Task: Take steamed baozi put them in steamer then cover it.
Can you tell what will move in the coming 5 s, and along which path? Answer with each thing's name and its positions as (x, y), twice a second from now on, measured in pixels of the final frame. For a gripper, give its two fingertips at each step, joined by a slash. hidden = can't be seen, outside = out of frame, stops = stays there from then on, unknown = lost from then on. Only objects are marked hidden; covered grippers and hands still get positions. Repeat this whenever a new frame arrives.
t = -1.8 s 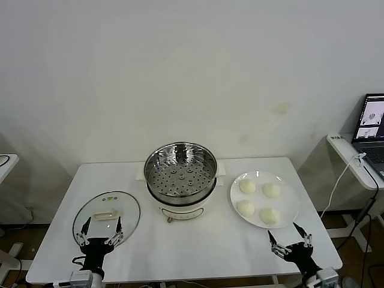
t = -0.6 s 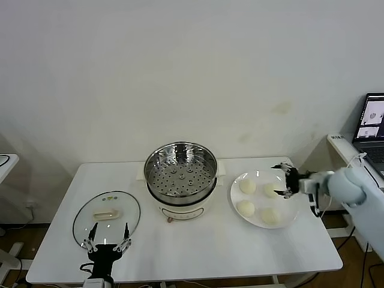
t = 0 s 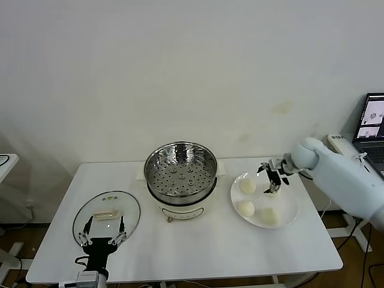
white baozi: (247, 186) (247, 186) (247, 186) (246, 186) (245, 185) (247, 180) (243, 152) (228, 127) (201, 139) (183, 150) (182, 155)
robot's left gripper: (91, 217)/(120, 217) (88, 216)/(117, 216) (86, 215)/(115, 215) (84, 214)/(113, 213) (84, 213)/(114, 213) (84, 214)/(113, 213) (84, 214)/(114, 213) (80, 214)/(110, 213) (73, 214)/(104, 211) (70, 216)/(100, 213) (69, 216)/(100, 213)
robot's right gripper: (259, 174)/(264, 192) (255, 174)/(259, 191) (248, 178)/(252, 195) (246, 181)/(250, 197) (245, 184)/(247, 195) (249, 174)/(252, 184) (247, 136)/(250, 148) (210, 125)/(216, 137) (185, 139)/(195, 149) (175, 152)/(187, 159) (175, 155)/(187, 161)

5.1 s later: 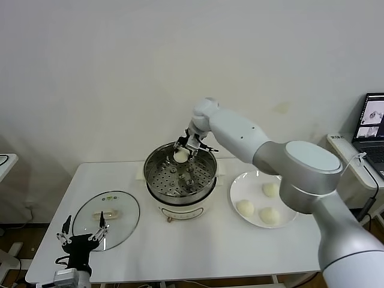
white baozi: (245, 208) (245, 208) (245, 208) (245, 208) (245, 208) (245, 208) (245, 208) (245, 208) (245, 208) (244, 207) (241, 193)
robot's left gripper: (69, 216)/(100, 212) (71, 215)/(101, 212) (74, 215)/(104, 212) (79, 212)/(109, 210) (87, 210)/(117, 209) (88, 211)/(117, 210) (86, 212)/(115, 211) stops
robot's right gripper: (175, 156)/(187, 162) (174, 157)/(187, 164) (169, 143)/(187, 153) (202, 122)/(218, 138) (243, 161)/(254, 181) (246, 187)/(254, 207) (245, 196)/(254, 215) (242, 198)/(251, 217) (241, 200)/(249, 217) (241, 204)/(247, 215) (242, 203)/(246, 210)

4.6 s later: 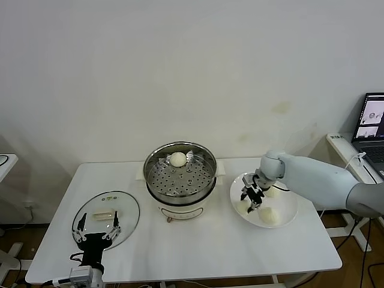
white baozi: (244, 207) (240, 189) (235, 171) (230, 153) (195, 156) (167, 160) (166, 168) (165, 173) stops
robot's left gripper: (84, 214)/(114, 212) (85, 213)/(115, 212) (89, 210)/(118, 209) (90, 209)/(118, 208) (83, 208)/(112, 207) (81, 205)/(111, 204) (82, 205)/(111, 204) (83, 206)/(111, 204) (83, 206)/(112, 204) (84, 206)/(113, 205) (88, 208)/(117, 206)
robot's right gripper: (242, 205)/(246, 215) (243, 201)/(247, 208) (246, 174)/(249, 181) (220, 148)/(223, 157) (181, 147)/(184, 156) (166, 160)/(169, 169) (165, 168)/(167, 177) (164, 170)/(166, 178) (162, 166)/(165, 183) (162, 155)/(166, 175) (187, 134)/(194, 154)

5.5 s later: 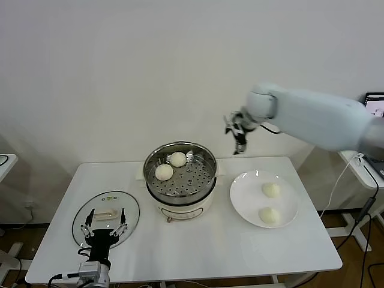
white baozi: (270, 216) (270, 216) (270, 216) (270, 216) (270, 216) (270, 216) (271, 215) (272, 200) (271, 170) (236, 146) (196, 154)
robot's left gripper: (93, 210)/(121, 210) (94, 214)/(123, 214) (94, 216)/(122, 216) (94, 217)/(121, 217) (93, 218)/(121, 217) (93, 218)/(121, 217) (93, 217)/(121, 217) (93, 216)/(121, 216) (93, 215)/(121, 215) (89, 215)/(117, 214) (86, 216)/(114, 214)
robot's right gripper: (238, 143)/(244, 163) (267, 176)/(274, 197) (273, 199)/(282, 219) (268, 207)/(278, 226) (266, 207)/(275, 226) (265, 210)/(274, 226) (268, 212)/(273, 223) (273, 199)/(278, 209) (266, 160)/(270, 170) (223, 143)/(229, 153) (188, 154)/(197, 163)

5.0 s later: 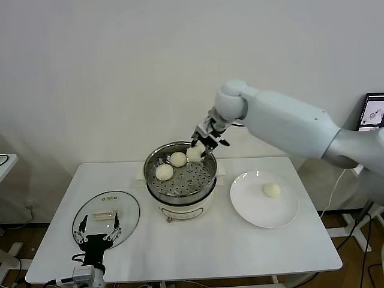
white baozi: (196, 154) (185, 172) (181, 182) (181, 183) stops
robot's right gripper: (188, 154)/(197, 163) (178, 175)/(188, 182) (174, 183)/(185, 189) (175, 187)/(186, 192) (170, 181)/(191, 190) (178, 156)/(197, 168) (227, 138)/(242, 154) (267, 161)/(277, 180) (276, 177)/(285, 195) (275, 182)/(283, 200) (271, 183)/(278, 200)

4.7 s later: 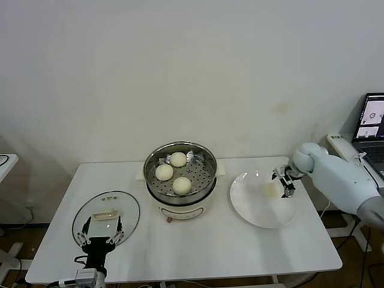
white baozi: (271, 190) (271, 189) (271, 189) (257, 173) (242, 157) (228, 150) (212, 157) (196, 164) (194, 167) (195, 170) (196, 171)
robot's left gripper: (89, 218)/(118, 217) (89, 218)/(117, 218) (89, 217)/(118, 217) (91, 217)/(120, 216) (95, 214)/(124, 214) (94, 213)/(123, 213) (94, 212)/(123, 211) (92, 212)/(120, 211) stops
robot's right gripper: (273, 182)/(280, 200) (270, 183)/(277, 200) (269, 186)/(274, 197) (270, 175)/(274, 186) (250, 149)/(254, 161) (217, 143)/(221, 156) (197, 151)/(199, 164) (194, 161)/(196, 174) (195, 166)/(197, 178) (197, 167)/(199, 179) (198, 161)/(201, 180)

